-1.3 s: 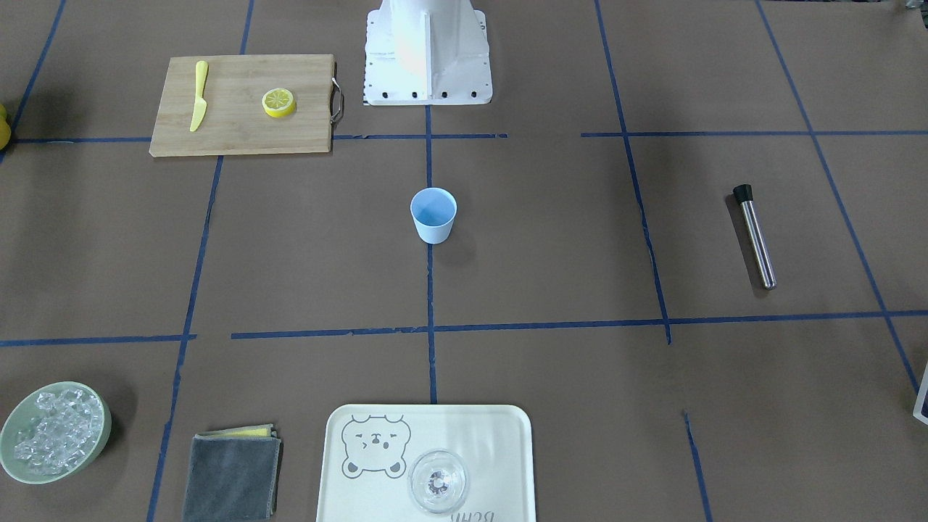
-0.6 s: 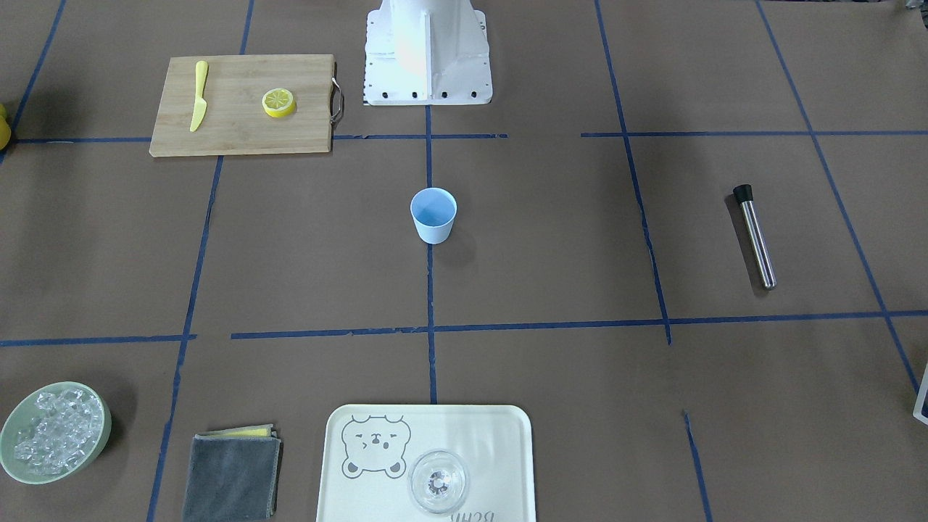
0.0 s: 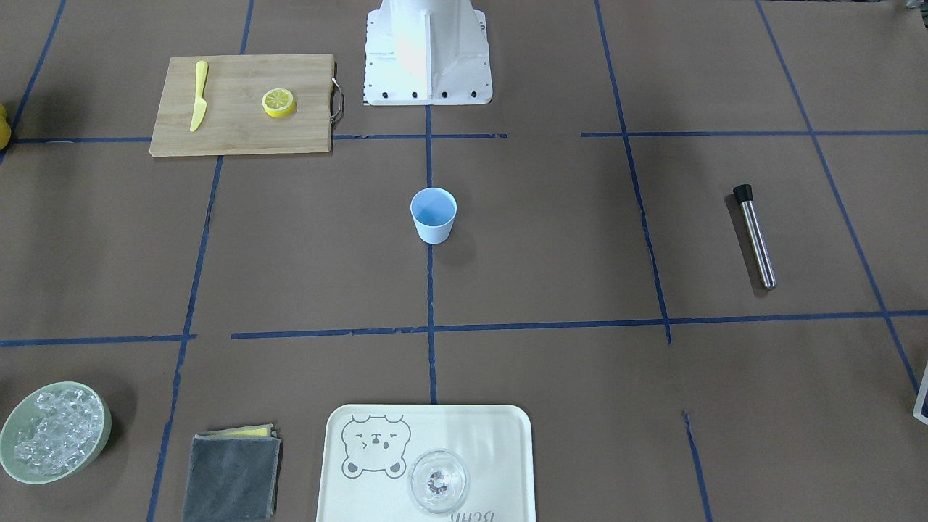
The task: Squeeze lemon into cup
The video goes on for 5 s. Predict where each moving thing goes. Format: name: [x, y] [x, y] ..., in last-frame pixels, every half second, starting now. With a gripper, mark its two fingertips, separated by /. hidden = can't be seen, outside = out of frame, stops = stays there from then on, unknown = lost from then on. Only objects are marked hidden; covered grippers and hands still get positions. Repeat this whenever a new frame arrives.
robot's right gripper: outside [14, 172]/outside [156, 136]/[105, 149] [272, 86]/[226, 95] [296, 80]/[252, 87] [299, 89]/[255, 95] [301, 94]/[258, 100] [300, 98]/[257, 103] [295, 102]/[256, 106] [291, 105]/[261, 108] [284, 108]/[266, 110]

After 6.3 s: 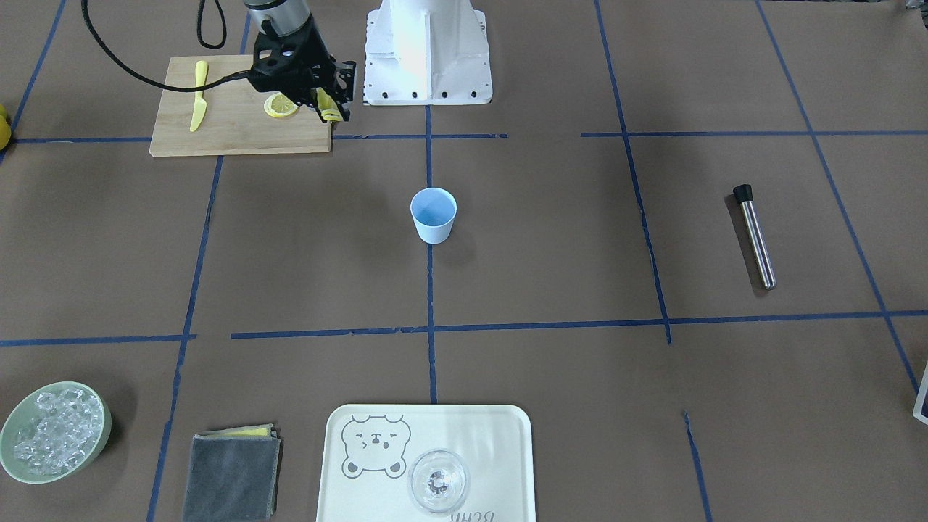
lemon slice: [328, 106] [363, 133] [398, 160] [428, 184] [430, 190] [432, 204] [434, 218] stops
robot's left gripper: outside outside outside outside outside outside outside outside/[887, 189] [864, 240]/[814, 235] [798, 255]/[751, 254] [781, 266]/[739, 264]
robot's right gripper: [344, 118]/[325, 119] [411, 152]/[389, 153] [437, 186]/[416, 187] [443, 193]/[420, 194] [445, 198]/[419, 199] [450, 201]/[417, 201] [456, 198]/[411, 199] [437, 188]/[387, 188] [383, 175]/[332, 176] [370, 179]/[320, 179] [371, 178]/[321, 178]

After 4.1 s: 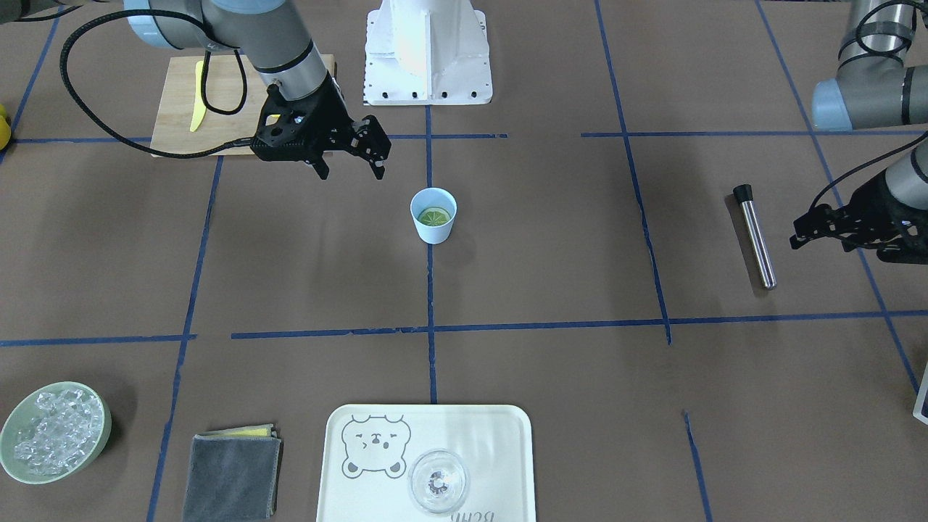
steel muddler with black tip: [754, 235] [754, 235] [754, 235] [749, 233] [718, 216] [615, 193] [526, 178] [471, 183] [441, 187] [437, 193] [434, 198]
robot's left gripper: [844, 248]/[795, 244] [788, 259]/[742, 257] [778, 266]/[741, 265] [762, 265]/[747, 264] [721, 249]/[705, 243] [607, 225]/[590, 215] [532, 202]/[514, 192] [471, 202]/[452, 192] [445, 196]/[425, 188] [441, 195]/[422, 188] [436, 200]/[418, 193]
robot's right gripper: [379, 175]/[328, 176] [369, 179]/[319, 179] [372, 177]/[322, 177] [373, 176]/[323, 176] [366, 179]/[315, 179] [346, 186]/[295, 184] [312, 203]/[262, 197] [287, 209]/[237, 201] [268, 213]/[218, 203] stops

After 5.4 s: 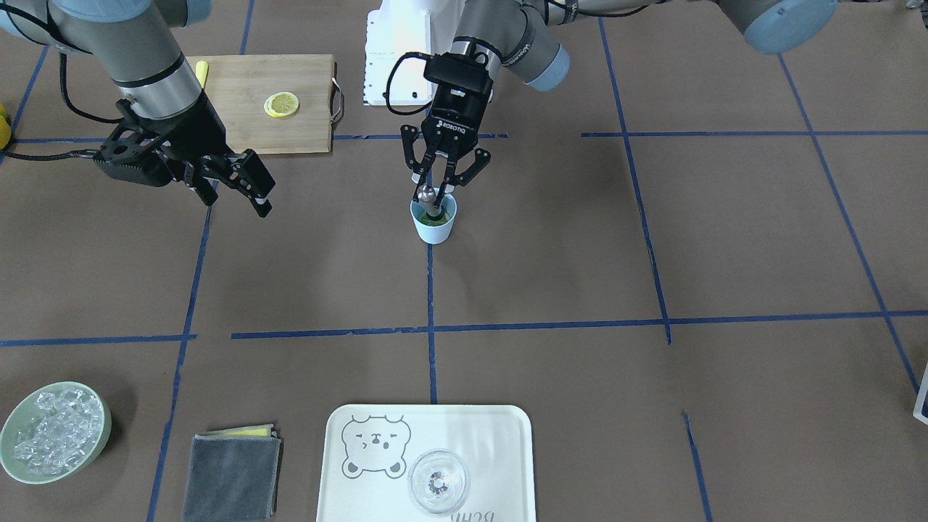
steel muddler with black tip: [431, 203] [431, 205] [427, 201] [415, 182] [403, 164] [450, 193] [506, 213] [588, 214] [670, 214] [720, 215] [728, 217]
robot's left gripper: [432, 207]/[415, 201] [431, 209]/[414, 203] [430, 210]/[414, 205] [419, 194]/[401, 188] [398, 162]/[379, 153] [430, 181]/[411, 172] [517, 237]/[500, 227] [651, 251]/[636, 243] [698, 249]/[683, 244] [739, 238]/[723, 235] [749, 239]/[734, 238]
robot's right gripper: [266, 213]/[216, 203] [267, 210]/[217, 200] [269, 209]/[219, 200] [272, 208]/[223, 199] [272, 204]/[222, 196] [269, 199]/[219, 191] [267, 199]/[218, 190] stops

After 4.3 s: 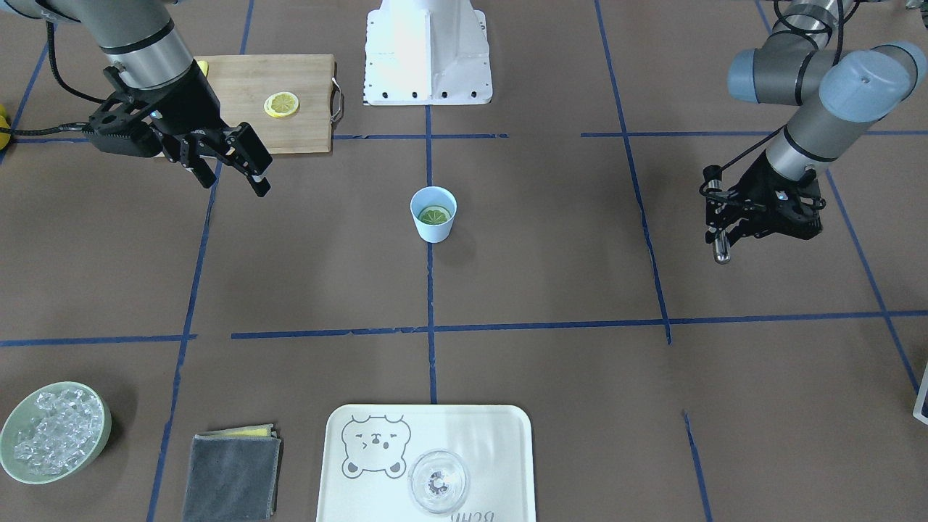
steel muddler with black tip: [716, 215] [724, 216] [733, 218] [739, 220] stops
robot's left gripper: [722, 245]/[707, 240] [749, 236]/[734, 233] [748, 243]/[733, 243] [753, 250]/[739, 250] [756, 251]/[739, 251] [773, 248]/[725, 245] [815, 253]/[759, 244] [914, 242]/[853, 225] outside outside outside
robot's right gripper: [264, 193]/[215, 185] [267, 192]/[217, 185] [268, 191]/[218, 184] [269, 190]/[219, 184] [270, 188]/[220, 182] [270, 186]/[220, 180] [251, 190]/[201, 183] [151, 212]/[93, 208] [5, 202]/outside outside outside

